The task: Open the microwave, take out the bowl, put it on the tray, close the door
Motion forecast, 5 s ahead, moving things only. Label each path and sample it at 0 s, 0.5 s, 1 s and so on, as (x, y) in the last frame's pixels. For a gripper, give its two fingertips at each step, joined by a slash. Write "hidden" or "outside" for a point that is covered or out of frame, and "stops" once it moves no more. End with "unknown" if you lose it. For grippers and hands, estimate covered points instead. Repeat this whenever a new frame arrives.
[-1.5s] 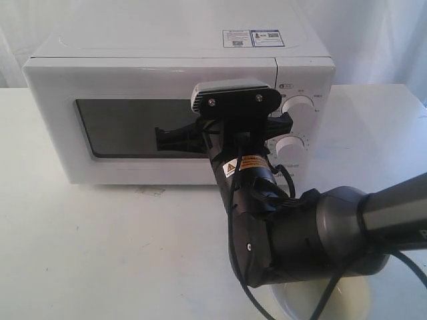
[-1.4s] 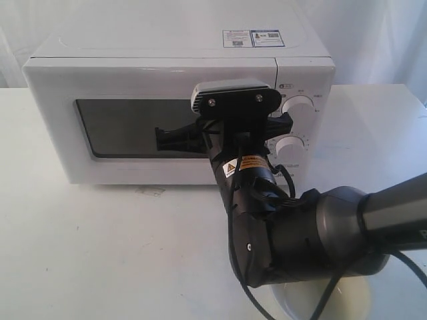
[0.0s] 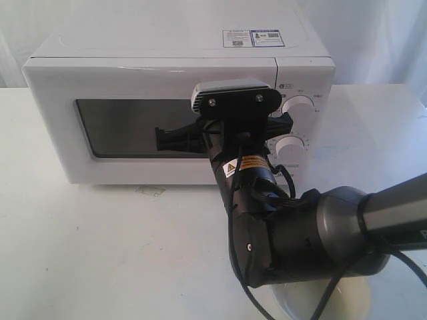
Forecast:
robot's right gripper: (210, 95)/(210, 95) (210, 95)/(210, 95) (211, 92)/(211, 92) (233, 38)/(233, 38) (269, 80)/(269, 80) outside outside outside outside outside outside

